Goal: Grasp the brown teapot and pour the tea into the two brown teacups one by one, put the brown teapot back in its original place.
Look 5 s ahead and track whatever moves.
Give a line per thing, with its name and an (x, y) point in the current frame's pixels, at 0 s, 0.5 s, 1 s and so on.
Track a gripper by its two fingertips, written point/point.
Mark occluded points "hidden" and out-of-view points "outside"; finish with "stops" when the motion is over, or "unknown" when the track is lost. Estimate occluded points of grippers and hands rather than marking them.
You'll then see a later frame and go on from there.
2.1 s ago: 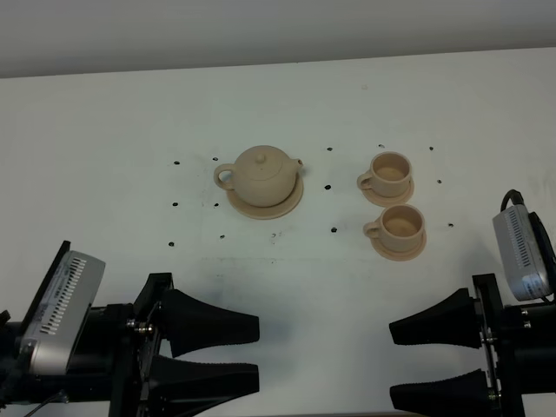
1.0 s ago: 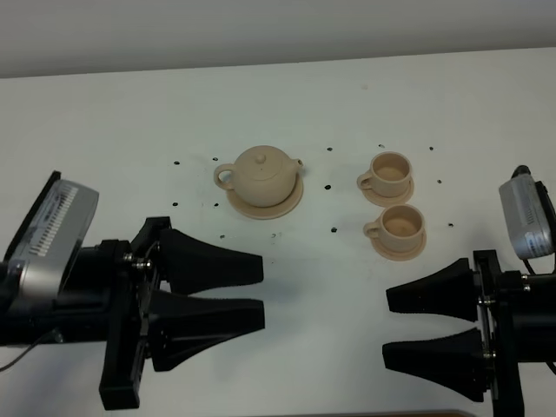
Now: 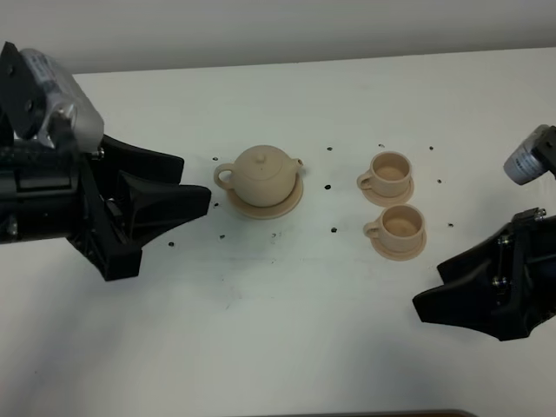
left gripper: (182, 169)/(209, 201) (160, 143)/(187, 160) (181, 134)/(193, 139) (191, 113)/(200, 126) (191, 96)/(195, 116) (208, 85)/(205, 115) (233, 107)/(222, 130) (253, 137)/(233, 150) (231, 151)/(210, 165) (209, 162)/(187, 176) (191, 167)/(170, 180)
right gripper: (439, 272)/(415, 308) (508, 281)/(473, 317) outside outside outside outside outside outside outside outside outside

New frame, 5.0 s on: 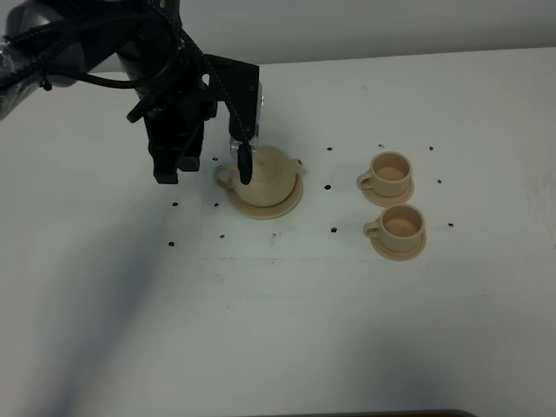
left gripper: (189, 168)/(167, 181) (215, 163)/(202, 178) (242, 159)/(238, 175) (234, 167)/(230, 185) (227, 174)/(222, 195) stops

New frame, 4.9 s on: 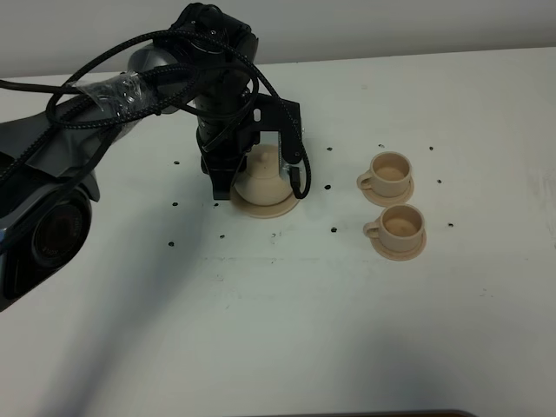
brown teapot: (262, 175) (265, 176) (268, 177) (270, 178) (292, 160) (327, 156) (347, 162) (358, 172) (359, 173) (360, 174) (361, 177)
left gripper: (227, 177)/(222, 198) (229, 177)/(223, 197) (231, 178)/(226, 199) (233, 177)/(227, 196) (250, 163)/(239, 183) (281, 157)/(260, 180) (292, 159)/(267, 182) (307, 172)/(286, 195) (310, 171)/(291, 193) (313, 169)/(296, 191) (314, 172)/(299, 194)

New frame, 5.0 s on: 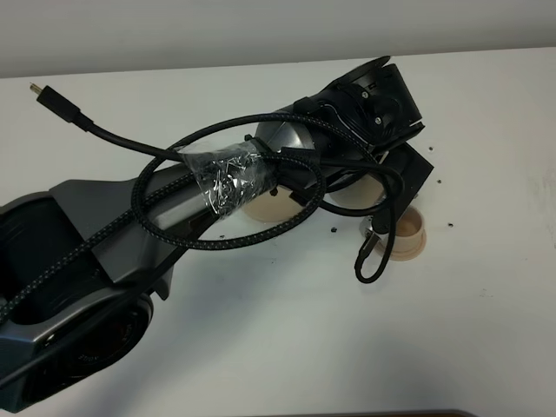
brown teapot: (361, 177) (363, 181) (364, 180) (366, 181) (368, 181) (368, 182) stops
left gripper: (314, 172)/(299, 194) (316, 175)/(302, 195) (317, 174)/(304, 194) (320, 174)/(306, 194) (322, 174)/(308, 194) (322, 174)/(308, 194) (323, 175)/(309, 195) (325, 176)/(311, 196) (326, 177)/(312, 197) (325, 174)/(311, 194) (328, 171)/(313, 190)

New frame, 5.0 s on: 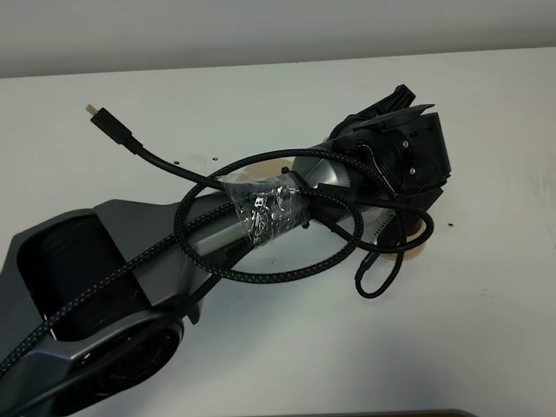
left gripper: (328, 171)/(313, 190) (329, 168)/(314, 186) (329, 165)/(314, 183) (331, 163)/(315, 180) (332, 160)/(316, 176) (332, 159)/(317, 175) (333, 158)/(317, 175) (333, 158)/(317, 174) (333, 157)/(317, 173) (334, 155)/(318, 170) (335, 154)/(319, 168)

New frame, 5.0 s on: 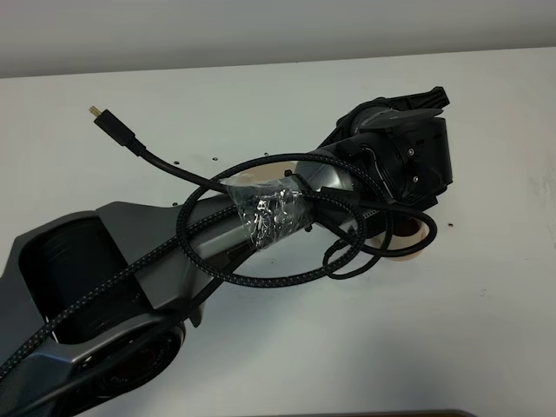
brown teapot: (369, 179) (369, 179) (369, 179) (370, 178) (370, 179) (371, 182) (374, 188) (380, 184) (361, 196) (335, 204) (323, 183)
left gripper: (334, 154)/(319, 169) (335, 153)/(319, 167) (336, 152)/(320, 166) (337, 151)/(321, 165) (336, 152)/(321, 166) (333, 159)/(317, 175) (329, 186)/(314, 210) (341, 207)/(345, 233) (334, 220)/(351, 245) (306, 232)/(326, 254) (287, 223)/(311, 239)

